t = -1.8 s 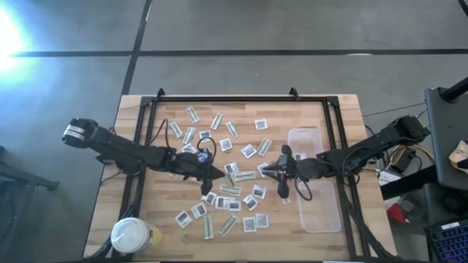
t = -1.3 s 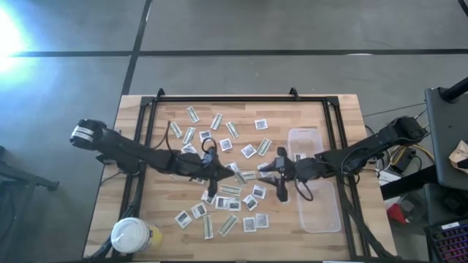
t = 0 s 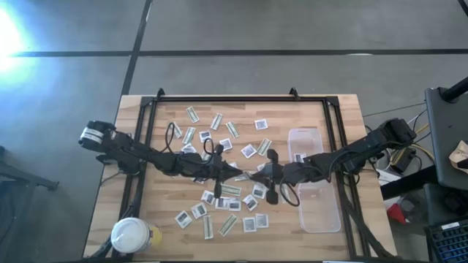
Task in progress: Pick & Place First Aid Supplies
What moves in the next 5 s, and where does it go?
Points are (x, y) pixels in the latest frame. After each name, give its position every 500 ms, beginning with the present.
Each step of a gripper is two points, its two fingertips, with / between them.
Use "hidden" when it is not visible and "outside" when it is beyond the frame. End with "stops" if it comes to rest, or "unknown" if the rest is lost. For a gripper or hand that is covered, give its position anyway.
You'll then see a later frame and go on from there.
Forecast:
wrapped adhesive bandage: (248, 175) (250, 173) (273, 170) hidden hidden hidden hidden hidden hidden hidden hidden
robot's left gripper: (243, 172)/(243, 172) (242, 171)/(242, 173) (241, 169)/(242, 177) (239, 167)/(240, 174) (238, 166)/(239, 173) (238, 162)/(239, 169) (238, 161)/(239, 167) (238, 160)/(239, 167) (238, 160)/(239, 167) (226, 152)/(228, 158) (211, 137)/(214, 143)
robot's right gripper: (250, 178)/(250, 177) (254, 175)/(254, 175) (276, 172)/(276, 172) (299, 188)/(299, 188) (313, 200)/(313, 200) (315, 203)/(315, 203) (314, 203)/(314, 203) (314, 203)/(314, 203) (315, 206)/(316, 204) (313, 210)/(315, 205) (287, 179)/(289, 174)

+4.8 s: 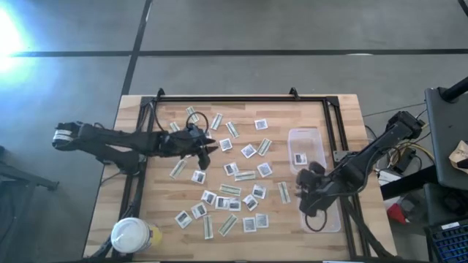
robot's left gripper: (214, 141)/(217, 146) (207, 131)/(210, 137) (200, 125)/(205, 132) (189, 130)/(196, 136) (190, 143)/(196, 148) (207, 131)/(212, 136) (208, 122)/(210, 128) (206, 126)/(206, 133) stops
robot's right gripper: (294, 193)/(296, 187) (280, 163)/(283, 156) (285, 141)/(291, 135) (285, 141)/(290, 136) stops

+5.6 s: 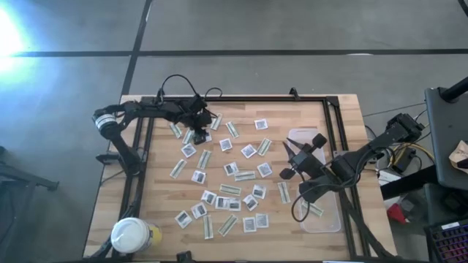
square alcohol wipe packet: (205, 136) (205, 136) (204, 135) (204, 135) (204, 134) (203, 133) (208, 137) (216, 143) (224, 149) (232, 152) (239, 154)
robot's left gripper: (206, 127)/(207, 134) (203, 129)/(205, 136) (203, 134)/(203, 135) (202, 134)/(202, 134) (203, 133)/(203, 133) (202, 129)/(202, 129) (208, 133)/(208, 133) (219, 137)/(219, 137) (224, 142)/(224, 142) (226, 146)/(226, 146) (236, 150)/(236, 150)
robot's right gripper: (284, 142)/(287, 138) (284, 141)/(287, 139) (284, 142)/(287, 139) (284, 142)/(287, 139) (284, 141)/(287, 139) (284, 141)/(287, 139) (284, 142)/(287, 139) (280, 148)/(282, 145) (273, 163)/(274, 160) (266, 170)/(268, 165) (262, 170)/(265, 163)

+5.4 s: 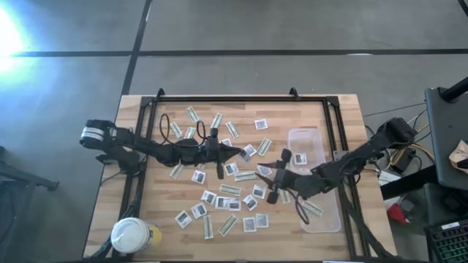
square alcohol wipe packet: (245, 156) (246, 156) (246, 156) (246, 156) (246, 156) (258, 150) (273, 145) (291, 136) (300, 143) (306, 151) (300, 157)
robot's left gripper: (241, 151)/(241, 151) (242, 151)/(242, 151) (242, 151)/(242, 151) (241, 151)/(241, 151) (241, 151)/(241, 152) (239, 149)/(241, 156) (227, 148)/(228, 156) (221, 150)/(223, 157) stops
robot's right gripper: (254, 172)/(257, 164) (252, 164)/(256, 157) (247, 160)/(251, 155) (248, 158)/(248, 158) (250, 158)/(250, 158) (263, 153)/(263, 153) (278, 147)/(278, 147) (295, 139)/(295, 139) (307, 144)/(307, 144) (309, 151)/(309, 151) (301, 157)/(301, 157)

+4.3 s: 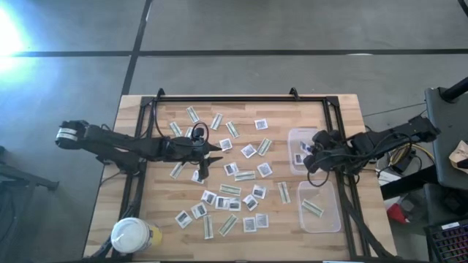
square alcohol wipe packet: (306, 148) (303, 155) (298, 159) (298, 160) hidden hidden hidden hidden (298, 164) stops
robot's right gripper: (308, 149)/(308, 149) (305, 155)/(305, 155) (300, 158)/(300, 158) (300, 160)/(301, 159) (297, 159)/(300, 156) (286, 153)/(288, 149) (278, 144)/(279, 138) (271, 157)/(270, 151) (265, 157)/(264, 152) stops

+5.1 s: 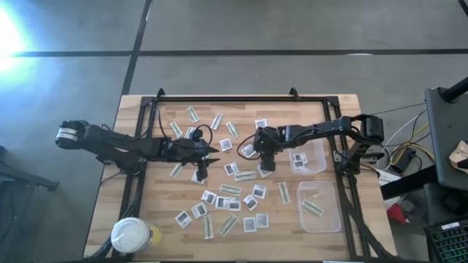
robot's right gripper: (260, 156)/(261, 151) (261, 157)/(262, 152) (263, 157)/(264, 153) (262, 155)/(263, 154) (264, 155)/(264, 155) (265, 158)/(265, 158) (276, 173)/(276, 173) (293, 194)/(293, 193) (309, 204)/(309, 204) (313, 207)/(313, 207) (313, 214)/(313, 213)

